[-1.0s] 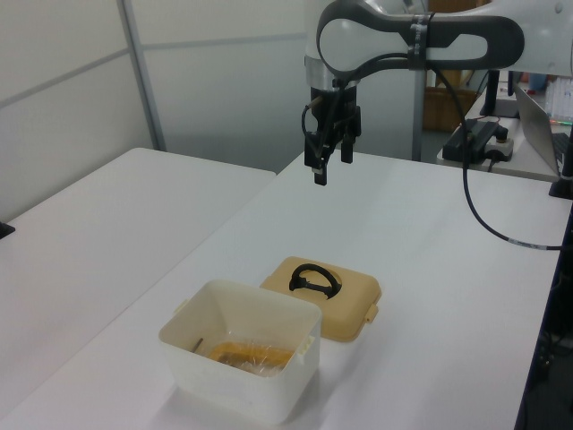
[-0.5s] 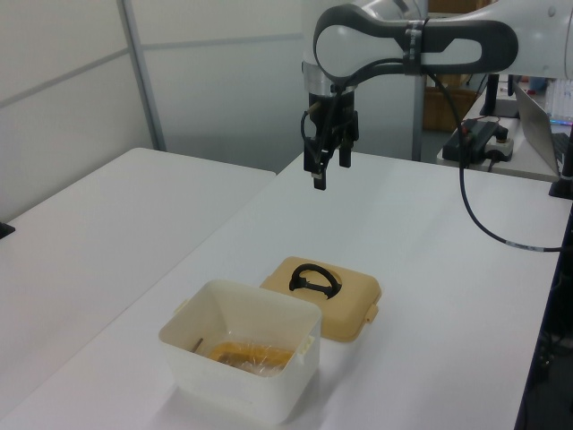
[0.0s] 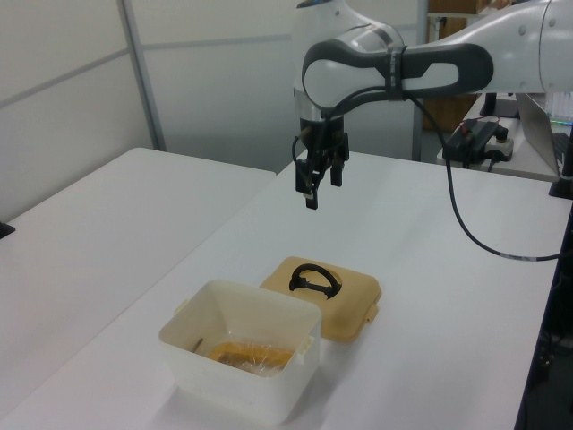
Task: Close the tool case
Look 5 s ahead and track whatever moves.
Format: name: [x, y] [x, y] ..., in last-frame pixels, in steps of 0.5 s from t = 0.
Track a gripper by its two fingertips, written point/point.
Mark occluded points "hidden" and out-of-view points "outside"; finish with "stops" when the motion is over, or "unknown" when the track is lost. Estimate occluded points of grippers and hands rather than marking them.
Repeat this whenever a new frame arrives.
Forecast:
tan case lid with black handle: [317, 297] [317, 297] [317, 297] [317, 297] [317, 297] [315, 299] [310, 293] [315, 262] [319, 222] [274, 270] [263, 289]
gripper: [336, 187]/[313, 208] [331, 215]/[311, 238] [322, 240]/[306, 266] [331, 252]/[315, 277] [327, 265]/[317, 282] [320, 275]/[316, 282] [311, 275]/[310, 278] [313, 245]/[311, 248] [321, 196]/[318, 198] [276, 239]/[273, 242] [263, 258]/[260, 261]

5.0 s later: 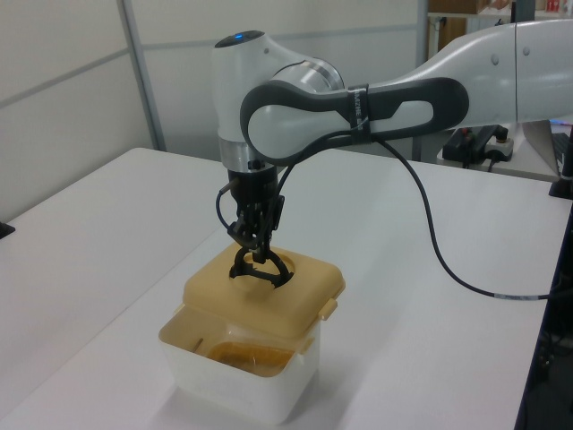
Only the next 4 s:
tan case lid with black handle: [263, 289] [248, 305] [242, 317] [242, 324] stops
gripper: [263, 258]/[260, 261] [245, 272]/[242, 276] [242, 281]/[238, 285] [241, 290]/[238, 294] [243, 288]/[239, 292] [250, 284]/[233, 303] [262, 246]/[231, 274] [325, 171]/[298, 196] [342, 159]/[318, 184]

